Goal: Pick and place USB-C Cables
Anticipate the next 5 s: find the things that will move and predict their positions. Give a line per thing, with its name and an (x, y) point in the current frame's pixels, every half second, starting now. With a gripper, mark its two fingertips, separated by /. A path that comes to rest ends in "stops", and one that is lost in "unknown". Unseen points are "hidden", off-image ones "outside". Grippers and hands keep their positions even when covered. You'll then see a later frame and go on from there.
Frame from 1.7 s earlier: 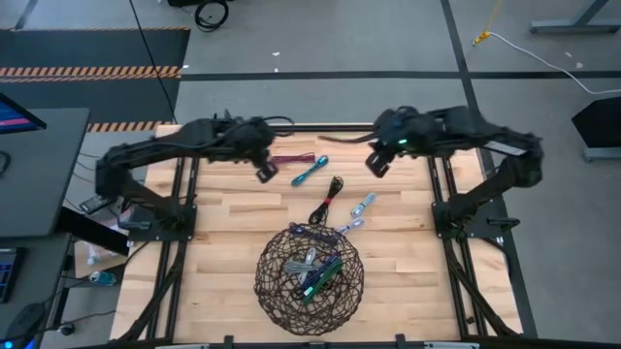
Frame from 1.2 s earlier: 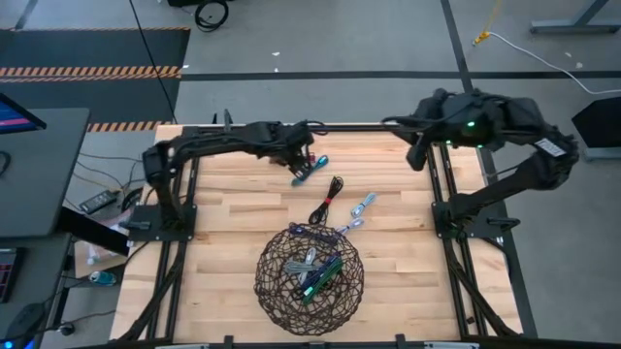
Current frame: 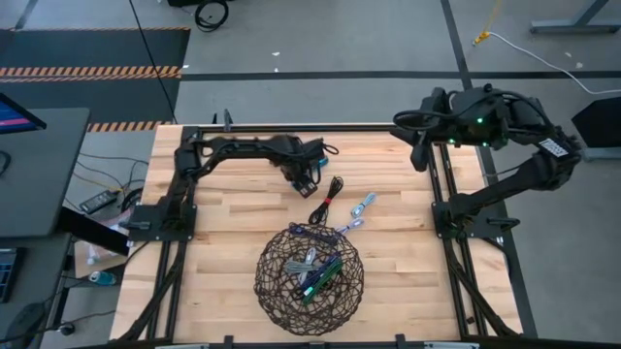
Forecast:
teal cable: (310, 171) (310, 171) (309, 170) (309, 168) (311, 169) (314, 178) (311, 206) (311, 233) (316, 246) (320, 252) (320, 252)
robot's left gripper: (296, 179)/(302, 186) (298, 175)/(304, 182) (300, 173)/(305, 180) (294, 174)/(299, 181) (297, 178)/(298, 178) (300, 180)/(300, 181) (287, 213)/(287, 214) (283, 236)/(283, 237) (287, 254)/(287, 255) (299, 253)/(299, 254) (302, 250)/(302, 255)

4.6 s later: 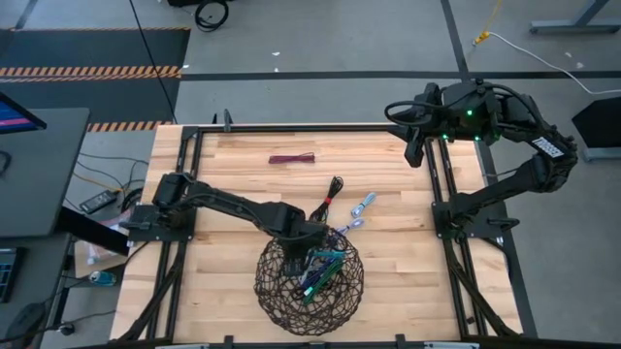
teal cable: (321, 253) (319, 252) (314, 241) stops
robot's left gripper: (300, 253)/(300, 254) (301, 249)/(302, 256) (299, 213)/(303, 222) (296, 175)/(300, 183) (284, 149)/(291, 160) (272, 138)/(279, 148) stops
robot's right gripper: (385, 129)/(388, 119) (385, 131)/(388, 120) (386, 136)/(389, 126) (386, 136)/(389, 125) (386, 135)/(389, 126) (383, 134)/(387, 125) (375, 175)/(380, 168) (371, 194)/(374, 188) (368, 201)/(373, 192) (369, 206)/(373, 196) (366, 201)/(367, 200)

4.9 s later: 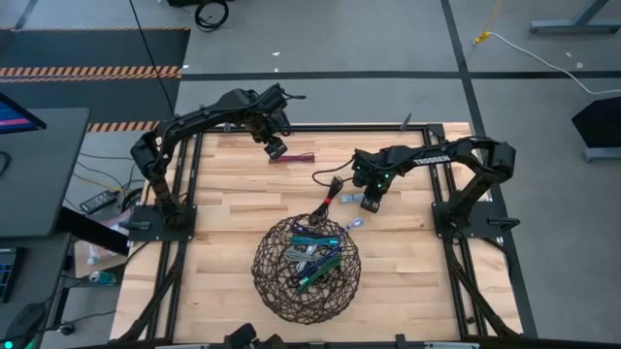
light blue cable: (356, 197) (350, 193) (342, 203) (328, 223) (314, 249) (311, 262) stops
robot's right gripper: (368, 201)/(369, 200) (364, 199)/(364, 198) (355, 192)/(355, 191) (346, 229)/(347, 228) (329, 251)/(329, 250) (327, 262)/(327, 256) (328, 215)/(330, 207) (339, 175)/(342, 169) (339, 182)/(341, 176) (338, 189)/(340, 184) (335, 188)/(337, 182)

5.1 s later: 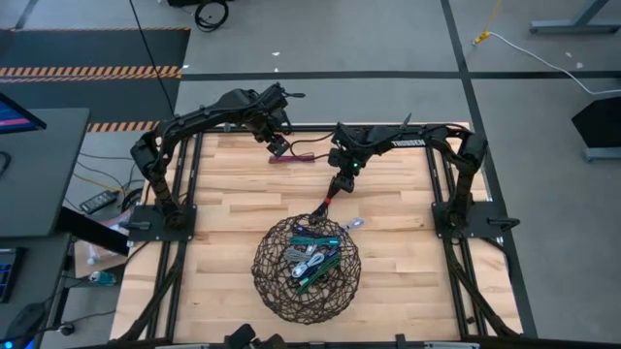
black cable with red strap: (327, 202) (327, 203) (330, 203) (331, 202) (327, 198) (326, 200) (328, 205) (330, 210) (322, 238) (313, 252) (312, 255)
robot's right gripper: (335, 188)/(337, 182) (335, 186)/(336, 185) (345, 194)/(345, 192) (344, 197)/(345, 188) (343, 193)/(343, 192) (343, 186)/(343, 186) (351, 168)/(351, 168) (357, 198)/(357, 198) (346, 233)/(346, 233) (333, 251)/(333, 251) (329, 251)/(330, 246)

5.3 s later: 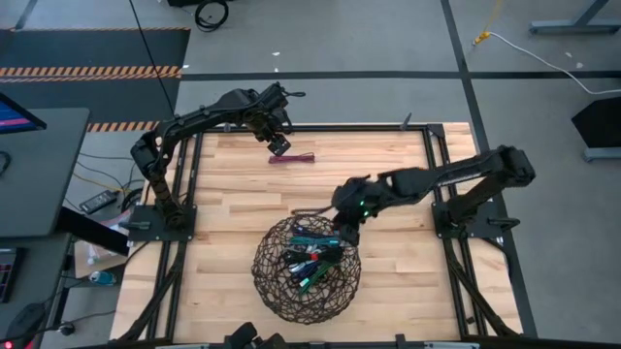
lavender cable: hidden (349, 227) (349, 227) (349, 227) (349, 227) (349, 227) (349, 227) (349, 227) (348, 209) (344, 192) (335, 207)
robot's right gripper: (330, 230)/(332, 224) (364, 201)/(367, 195) (369, 214)/(372, 205) (360, 220)/(364, 211) (360, 225)/(363, 216) (359, 222)/(362, 213) (358, 226)/(361, 217) (355, 225)/(357, 220) (356, 212)/(357, 211) (358, 184)/(358, 184) (346, 204)/(346, 204)

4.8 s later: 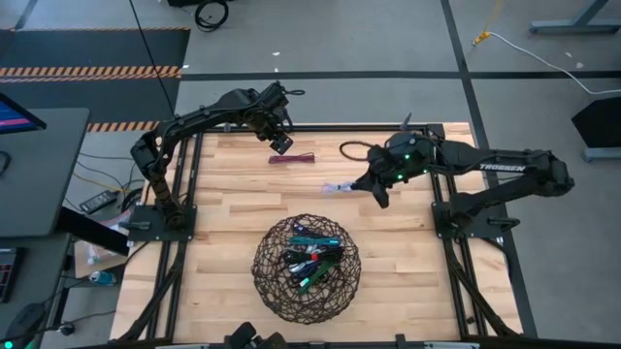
lavender cable: (340, 187) (327, 237) (323, 241) stops
robot's left gripper: (274, 138)/(283, 146) (274, 138)/(283, 146) (274, 138)/(283, 146) (282, 136)/(289, 146) (285, 153)/(290, 164) (284, 154)/(288, 164) (284, 154)/(288, 163) (279, 166)/(283, 175) (279, 168)/(283, 176) (285, 170)/(285, 170) (286, 172)/(287, 174)
robot's right gripper: (352, 187)/(352, 186) (341, 229)/(341, 229) (328, 237)/(329, 233) (332, 209)/(332, 202) (351, 175)/(351, 168) stops

